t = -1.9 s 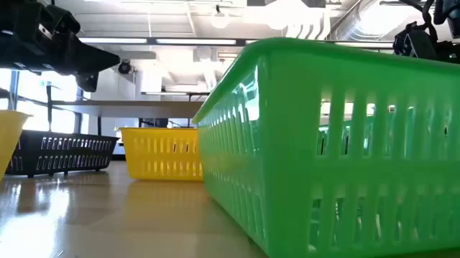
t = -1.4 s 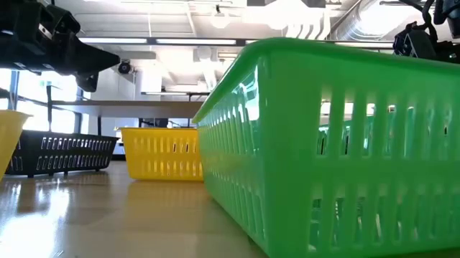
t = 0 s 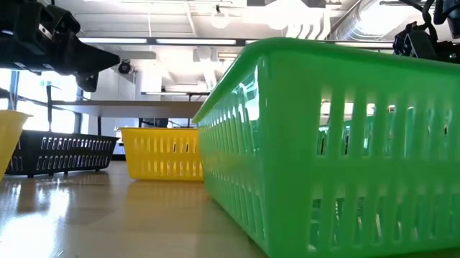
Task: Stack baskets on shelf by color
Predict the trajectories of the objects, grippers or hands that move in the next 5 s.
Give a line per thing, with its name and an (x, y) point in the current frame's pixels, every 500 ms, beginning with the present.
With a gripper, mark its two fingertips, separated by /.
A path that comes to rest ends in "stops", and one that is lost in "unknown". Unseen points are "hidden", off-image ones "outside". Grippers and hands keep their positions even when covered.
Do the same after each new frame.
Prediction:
robot's right gripper: (354, 86)/(354, 93) (354, 86)/(354, 93) (354, 85)/(354, 94) (350, 70)/(352, 84) (359, 27)/(359, 41) (340, 4)/(345, 14) (312, 27)/(316, 32) (291, 83)/(293, 86) (280, 127)/(282, 127) (285, 154)/(286, 151) (285, 151)/(285, 151)

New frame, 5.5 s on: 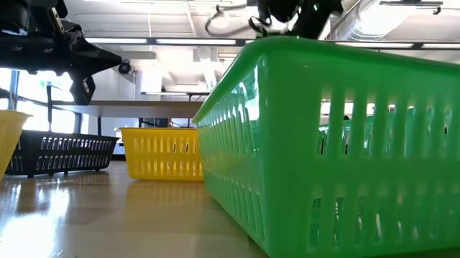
green plastic basket: hidden (244, 45) (232, 54) (217, 64) (201, 75) (200, 84) (199, 86) stops
robot's left gripper: (122, 61)/(122, 61) (122, 61)/(122, 61) (122, 61)/(122, 61) (122, 61)/(122, 61) (122, 61)/(122, 61) (122, 61)/(122, 61) (121, 60)/(121, 60) (122, 63)/(120, 56) (116, 36)/(110, 25) (96, 29)/(87, 16) (45, 64)/(30, 50)
robot's right gripper: (269, 101)/(269, 101) (245, 47)/(245, 47) (217, 31)/(217, 31) (202, 58)/(202, 58) (205, 72)/(205, 72) (207, 81)/(207, 81) (207, 81)/(208, 80) (203, 70)/(205, 70) (201, 41)/(204, 42) (210, 35)/(213, 35) (221, 27)/(224, 28)

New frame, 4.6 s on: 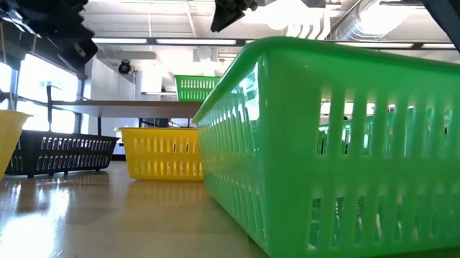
black plastic basket: (60, 153) (60, 153) (60, 153) (60, 145) (62, 151) (64, 150) (70, 131) (87, 81) (100, 48) (101, 60) (102, 71)
robot's left gripper: (90, 36)/(81, 24) (34, 72)/(17, 58) (10, 119)/outside outside (19, 130)/outside (17, 147)/outside (19, 118)/(19, 118) (73, 38)/(73, 38) (91, 38)/(91, 38) (87, 54)/(87, 54) (92, 68)/(92, 68)
robot's right gripper: (213, 31)/(216, 31) (223, 29)/(226, 29) stops

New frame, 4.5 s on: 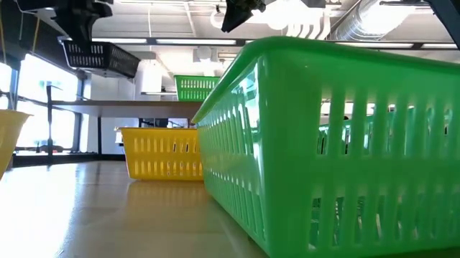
black plastic basket: (101, 59) (102, 70) (104, 81) (104, 87) stops
robot's left gripper: (88, 54)/(88, 54) (92, 67)/(92, 67) (92, 77)/(92, 77) (93, 79)/(92, 79) (93, 77)/(89, 78) (96, 68)/(92, 68) (93, 53)/(90, 48) (79, 31)/(75, 22) (74, 25)/(69, 15) (75, 26)/(70, 17) (76, 27)/(72, 18)
robot's right gripper: (222, 31)/(225, 31) (222, 31)/(225, 31) (223, 31)/(225, 31) (223, 31)/(225, 31) (221, 29)/(224, 30) outside/(202, 0) outside outside/(194, 9) (197, 63)/(199, 71) (195, 84)/(204, 93) (211, 98)/(226, 107)

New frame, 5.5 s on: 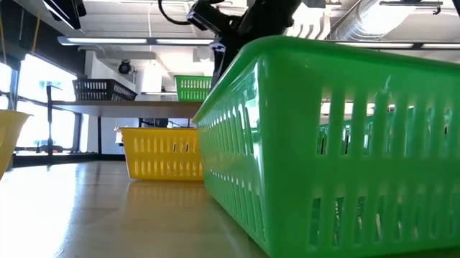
yellow plastic basket: (167, 154) (167, 154) (167, 154) (169, 146) (169, 134) (159, 107) (148, 80) (139, 58) (136, 54) (132, 50) (131, 51)
robot's left gripper: (78, 28)/(74, 19) (78, 28)/(73, 19) (77, 28)/(73, 19) (77, 28)/(73, 19) (78, 27)/(75, 18) (88, 7)/outside (90, 11)/(79, 0) (103, 24)/(90, 19) (126, 36)/(118, 37) (129, 41)/(121, 42) (117, 44)/(116, 44)
robot's right gripper: (212, 103)/(226, 111) (213, 125)/(228, 132) (209, 137)/(224, 144) (216, 146)/(222, 148) (194, 117)/(194, 117) (164, 53)/(164, 53) (175, 58)/(175, 58) (178, 58)/(178, 58) (175, 53)/(175, 53) (172, 49)/(172, 49) (168, 46)/(169, 47)

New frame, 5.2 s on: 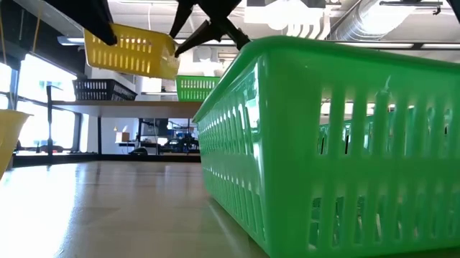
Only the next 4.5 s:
yellow plastic basket: (131, 52) (126, 31) (130, 24) (139, 47) (147, 67) (148, 83) (149, 88) stops
robot's left gripper: (114, 45)/(114, 45) (107, 22)/(107, 22) (119, 9)/(119, 9) (129, 38)/(129, 38) (137, 59)/(137, 59) (139, 75)/(139, 75) (140, 84)/(140, 84) (139, 85)/(136, 85) (141, 69)/(138, 68) (148, 52)/(144, 50)
robot's right gripper: (167, 48)/(174, 53) (175, 12)/(186, 25) outside outside outside outside outside outside outside (248, 16)/(258, 25)

